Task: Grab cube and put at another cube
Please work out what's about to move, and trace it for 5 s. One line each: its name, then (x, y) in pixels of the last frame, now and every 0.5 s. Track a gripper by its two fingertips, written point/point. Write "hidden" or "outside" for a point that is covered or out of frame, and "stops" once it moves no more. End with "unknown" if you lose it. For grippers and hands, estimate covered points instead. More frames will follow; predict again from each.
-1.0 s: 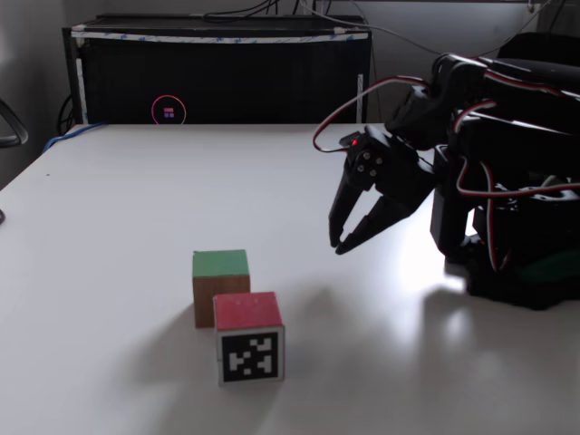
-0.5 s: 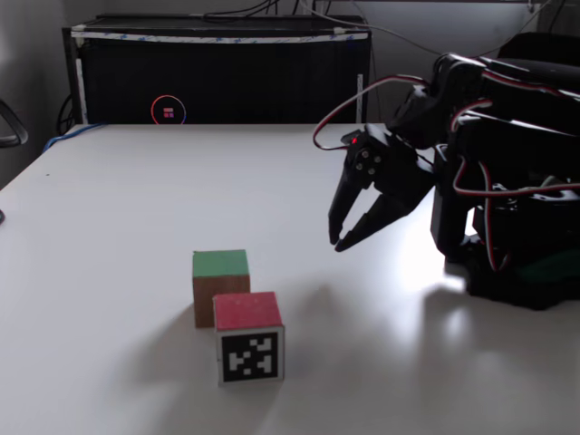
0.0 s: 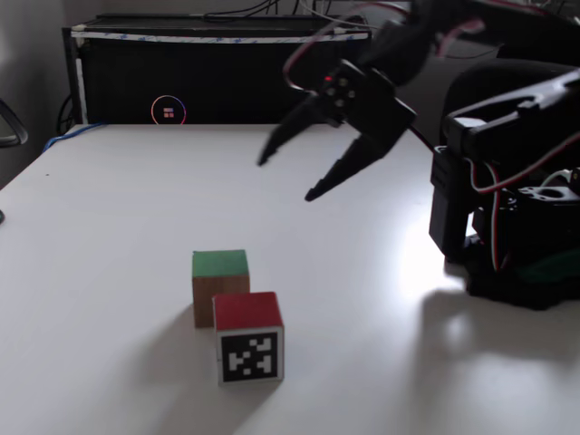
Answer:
green-topped wooden cube: (221, 288) (221, 288) (221, 288) (221, 288) (220, 287) (224, 256) (238, 224) (248, 252) (248, 273) (244, 279) (244, 279)
gripper: (305, 202)/(263, 175) (283, 242)/(204, 232) (266, 251)/(179, 245) (257, 277)/(173, 280) (253, 298)/(186, 302) (232, 269)/(184, 263) (277, 240)/(223, 232) (276, 266)/(218, 263) (274, 284)/(203, 283) (304, 239)/(189, 233) (277, 182)/(262, 163)

